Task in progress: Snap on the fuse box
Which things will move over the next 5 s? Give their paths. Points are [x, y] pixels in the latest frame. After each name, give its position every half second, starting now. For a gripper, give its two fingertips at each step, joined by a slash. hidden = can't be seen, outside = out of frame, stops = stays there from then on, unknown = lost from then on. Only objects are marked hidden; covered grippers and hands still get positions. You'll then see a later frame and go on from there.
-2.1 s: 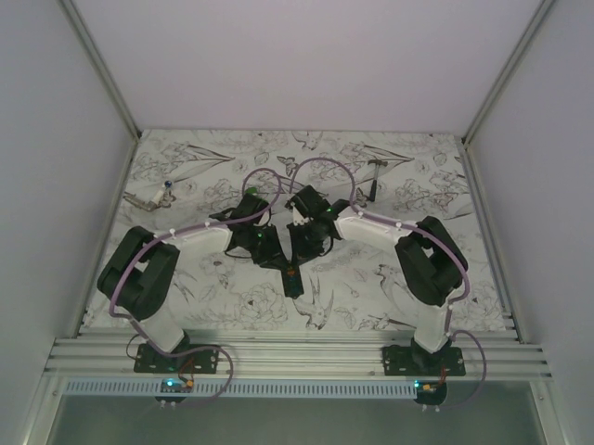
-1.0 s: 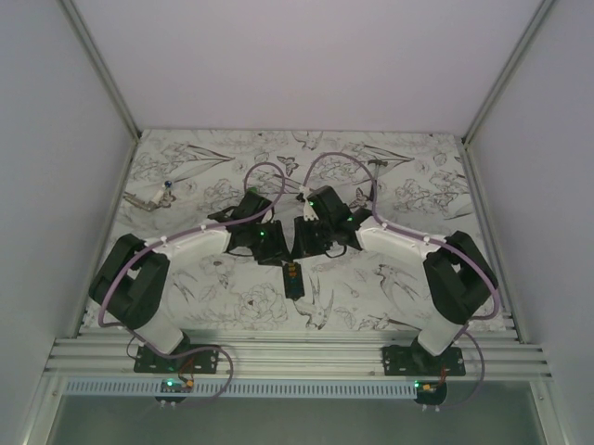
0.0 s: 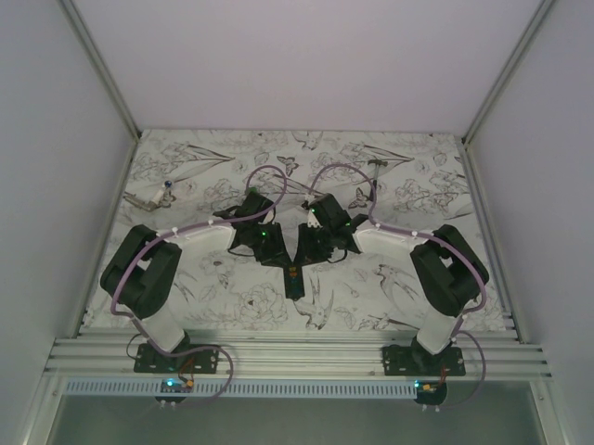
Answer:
robot's left gripper: [285, 266]/[291, 264] [287, 266]/[291, 265] [289, 269]/[292, 267] [275, 266]/[287, 261] [242, 261]/[260, 254] [231, 264]/[251, 255] [228, 255]/[248, 246] [220, 253]/[247, 240] [220, 253]/[248, 239] [225, 257]/[252, 243] [228, 258]/[255, 244]
robot's right gripper: [294, 264]/[300, 263] [295, 264]/[296, 264] [296, 265]/[297, 265] [291, 265]/[304, 260] [290, 283]/[306, 274] [291, 282]/[299, 273] [289, 277]/[299, 255] [307, 212]/[332, 198] [296, 189]/[323, 185] [299, 192]/[326, 189] [309, 196]/[331, 194]

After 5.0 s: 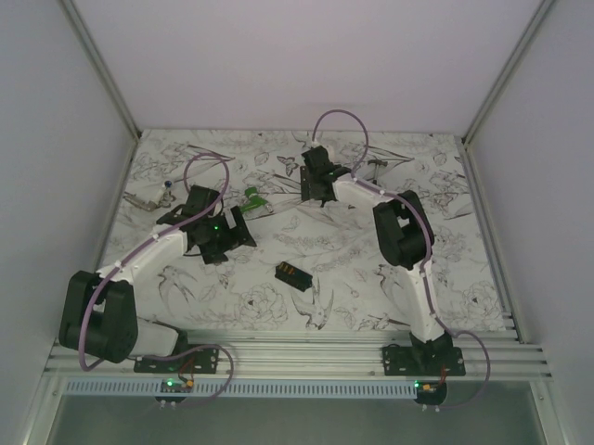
clear plastic fuse box cover: [312, 193] [318, 204] [307, 232] [294, 261] [291, 273] stops
robot's left gripper: [228, 258]/[255, 244] [229, 259]/[256, 245] [224, 262]/[251, 248] [222, 263]/[250, 249] [225, 265]/[252, 251] [228, 267]/[254, 253] [228, 267]/[255, 254] [228, 268]/[255, 255] [229, 268]/[256, 255] [242, 269]/[266, 258] [266, 265]/[280, 260]
robot's right gripper: [308, 196]/[330, 194] [314, 205]/[325, 203] [303, 233]/[313, 226] [291, 272]/[298, 261] [291, 278]/[298, 267] [288, 276]/[295, 265] [288, 275]/[295, 265] [287, 274]/[294, 264] [285, 275]/[292, 265] [282, 277]/[298, 258] [301, 272]/[313, 266]

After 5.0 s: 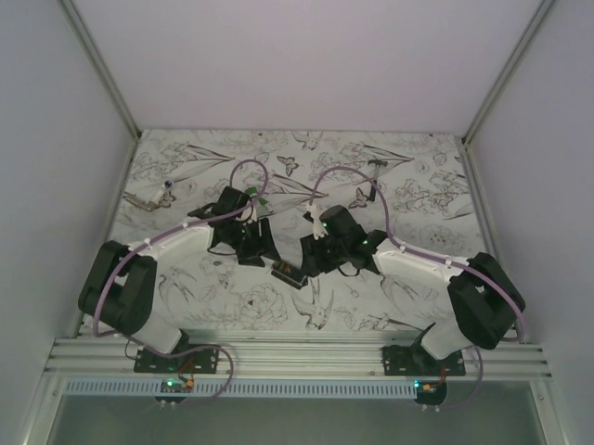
robot's left gripper: [265, 265]/[280, 260] [272, 269]/[282, 265] [269, 267]/[285, 261] [263, 266]/[282, 259] [274, 271]/[291, 266] [284, 269]/[299, 266] [280, 273]/[296, 270] [275, 265]/[286, 262] [280, 266]/[285, 265] [283, 269]/[286, 267] [275, 270]/[279, 268]
robot's right gripper: [301, 271]/[314, 265] [299, 273]/[306, 271] [302, 271]/[307, 270] [301, 279]/[304, 279] [297, 275]/[307, 275] [290, 283]/[295, 283] [290, 284]/[294, 285] [290, 274]/[296, 274] [290, 282]/[294, 282] [291, 284]/[294, 284] [294, 266]/[299, 265]

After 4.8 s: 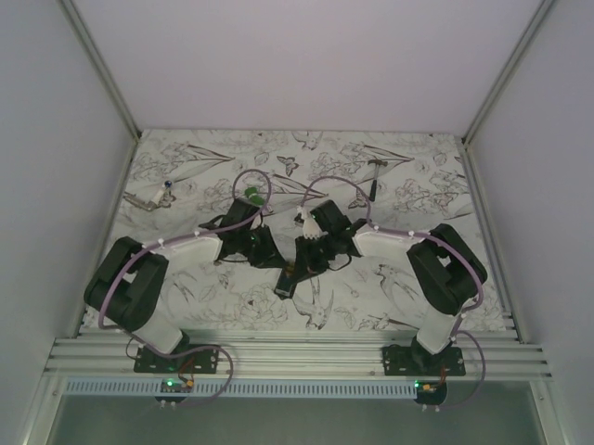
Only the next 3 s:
robot's left gripper: [283, 266]/[285, 265] [261, 275]/[276, 267] [238, 271]/[259, 259] [229, 275]/[252, 260] [211, 267]/[239, 252] [166, 249]/[199, 237] [175, 241]/[206, 237]
robot's right gripper: [293, 280]/[295, 280] [298, 263]/[308, 259] [288, 276]/[299, 270] [287, 278]/[296, 273] [329, 240]/[353, 233] [401, 236]/[432, 242] [397, 226]/[428, 229]

